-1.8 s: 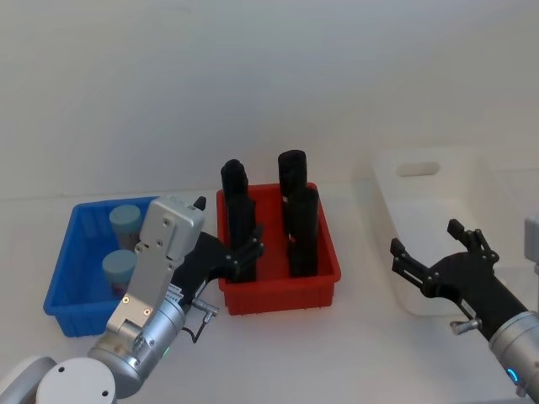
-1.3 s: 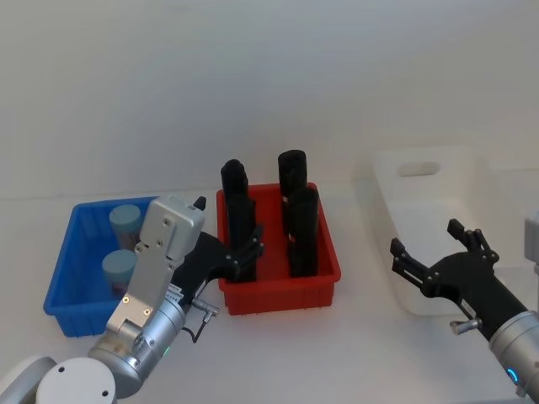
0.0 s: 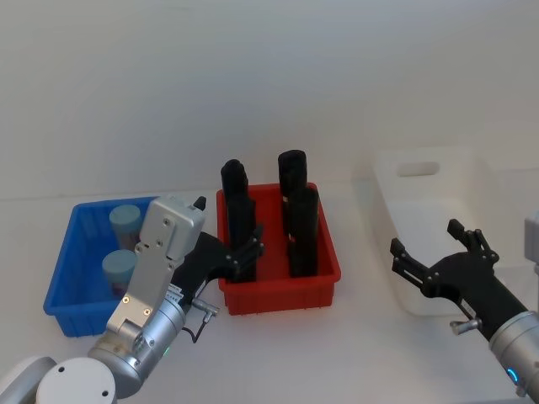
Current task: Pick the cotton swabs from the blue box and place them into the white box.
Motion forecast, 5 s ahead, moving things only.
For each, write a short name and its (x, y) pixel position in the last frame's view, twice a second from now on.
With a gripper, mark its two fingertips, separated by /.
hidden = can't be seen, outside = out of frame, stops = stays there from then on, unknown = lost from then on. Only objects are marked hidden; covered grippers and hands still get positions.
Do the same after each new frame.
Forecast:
robot's left gripper: (201, 204)/(256, 230) (201, 204)/(256, 230) (195, 206)/(250, 229) (175, 206)/(227, 225) (125, 212)/(177, 224) (92, 228)/(145, 236) (98, 236)/(148, 244) (100, 244)/(148, 251) (94, 251)/(142, 259) (94, 256)/(141, 264) (103, 259)/(134, 264)

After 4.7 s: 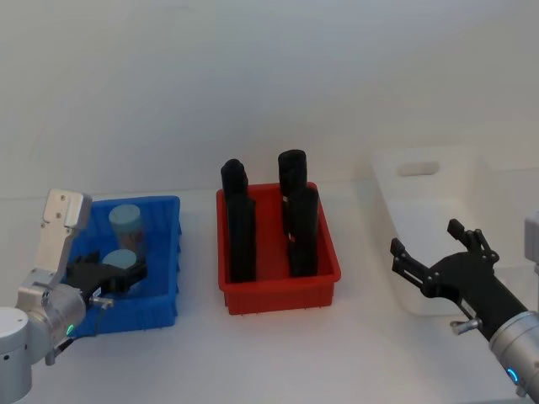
cotton swab jar with blue lid: (122, 274) (123, 274) (127, 263) (139, 226) (155, 209) (182, 210) (210, 216) (220, 221) stops
robot's left gripper: (96, 257)/(140, 264) (104, 259)/(135, 264) (109, 247)/(140, 253) (120, 200)/(152, 210) (137, 181)/(169, 195) (166, 180)/(197, 197) (197, 185)/(226, 205) (207, 187)/(235, 209) stops
robot's right gripper: (394, 244)/(449, 224) (394, 244)/(449, 225) (394, 244)/(449, 224) (394, 244)/(449, 224) (394, 244)/(449, 224) (394, 244)/(449, 224) (394, 244)/(449, 224) (389, 246)/(443, 225) (362, 252)/(410, 224) (320, 261)/(360, 223) (288, 263)/(320, 219)

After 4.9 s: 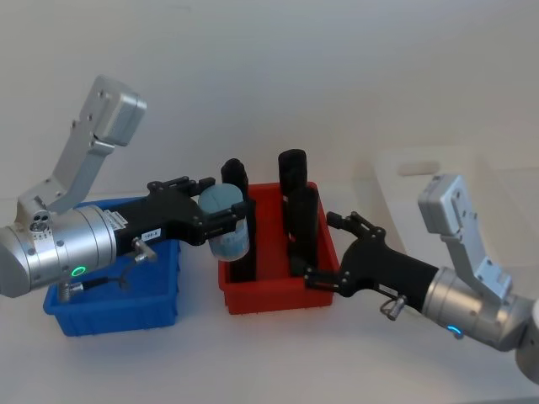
cotton swab jar with blue lid: (224, 222) (224, 222) (224, 222) (224, 222) (224, 222) (224, 222) (224, 222) (227, 221) (233, 218) (240, 215) (275, 190)
robot's right gripper: (292, 263)/(325, 220) (271, 263)/(297, 217) (254, 261)/(277, 215) (243, 260)/(264, 214) (233, 261)/(251, 215) (225, 259)/(241, 212) (216, 256)/(230, 213) (214, 250)/(223, 221) (215, 251)/(224, 221) (230, 240)/(242, 212) (261, 213)/(278, 188)

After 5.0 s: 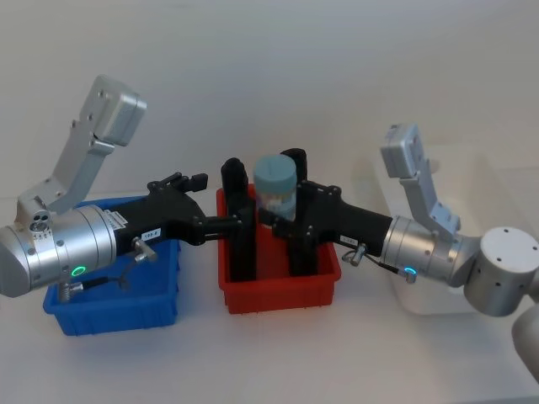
cotton swab jar with blue lid: (275, 190) (315, 167) (367, 146) (430, 143) (477, 163) (478, 210) (453, 272) stops
robot's right gripper: (261, 213)/(278, 188) (296, 187)/(319, 165) (344, 165)/(373, 148) (406, 158)/(439, 146) (456, 175)/(491, 169) (464, 197)/(497, 193) (450, 204)/(501, 198) (449, 200)/(501, 194) (449, 197)/(501, 190) (447, 198)/(499, 191) (426, 215)/(478, 204)

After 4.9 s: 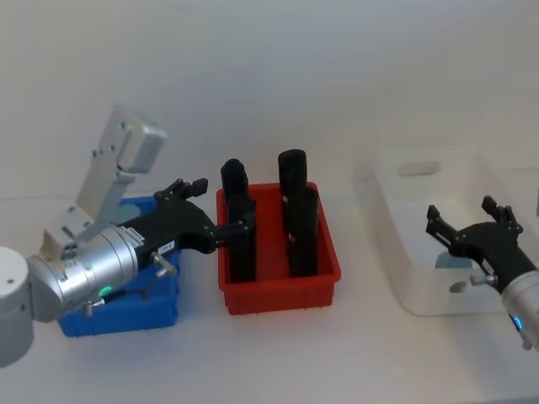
robot's left gripper: (204, 188)/(249, 220) (203, 193)/(253, 223) (202, 201)/(256, 228) stops
robot's right gripper: (430, 211)/(483, 201) (407, 232)/(461, 216) (395, 244)/(449, 225) (394, 244)/(449, 225) (394, 244)/(449, 224) (394, 244)/(449, 224) (394, 244)/(449, 225) (388, 241)/(440, 220) (356, 235)/(402, 210) (324, 224)/(366, 198) (300, 219)/(338, 193)

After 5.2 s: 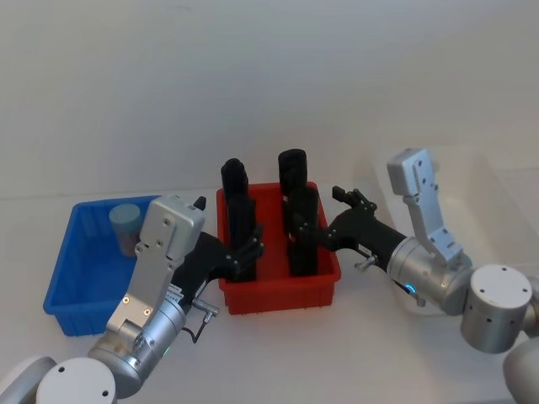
black roll of bags: (303, 232) (303, 232) (303, 232) (299, 231) (296, 219) (318, 183) (374, 152) (441, 148) (467, 161) (456, 199) (429, 233)
robot's right gripper: (294, 218)/(332, 192) (291, 216)/(329, 190) (285, 219)/(321, 194) (281, 214)/(302, 199) (281, 196)/(299, 183) (304, 158)/(323, 148) (363, 125)/(386, 116) (431, 119)/(455, 112) (459, 131)/(484, 126) (462, 137)/(508, 130) (461, 137)/(520, 128)

